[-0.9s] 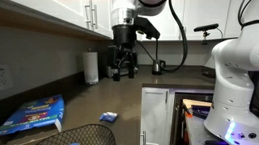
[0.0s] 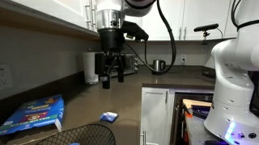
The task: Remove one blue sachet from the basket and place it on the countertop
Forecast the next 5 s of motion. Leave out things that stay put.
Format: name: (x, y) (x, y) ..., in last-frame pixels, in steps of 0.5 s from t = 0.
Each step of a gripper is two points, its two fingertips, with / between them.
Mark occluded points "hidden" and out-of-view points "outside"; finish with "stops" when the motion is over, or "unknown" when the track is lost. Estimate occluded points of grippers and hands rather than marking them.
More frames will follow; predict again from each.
black wire basket: (78, 139) (78, 139) (78, 139) (78, 139) (78, 139) (80, 139) (84, 140) (87, 141) (89, 141) stops
gripper: (121, 82)/(108, 88) (103, 94)/(87, 106) (89, 116)/(71, 142) (84, 134)/outside (82, 142)/outside outside outside outside outside outside outside

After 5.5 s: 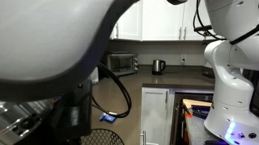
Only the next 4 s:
blue sachet: hidden hidden hidden hidden hidden (78, 138) (84, 112) (95, 114) (107, 121)
gripper: outside outside outside outside outside (75, 142)/(75, 143) (85, 107)/(85, 108) (99, 105)/(98, 107) (110, 99)/(109, 100)

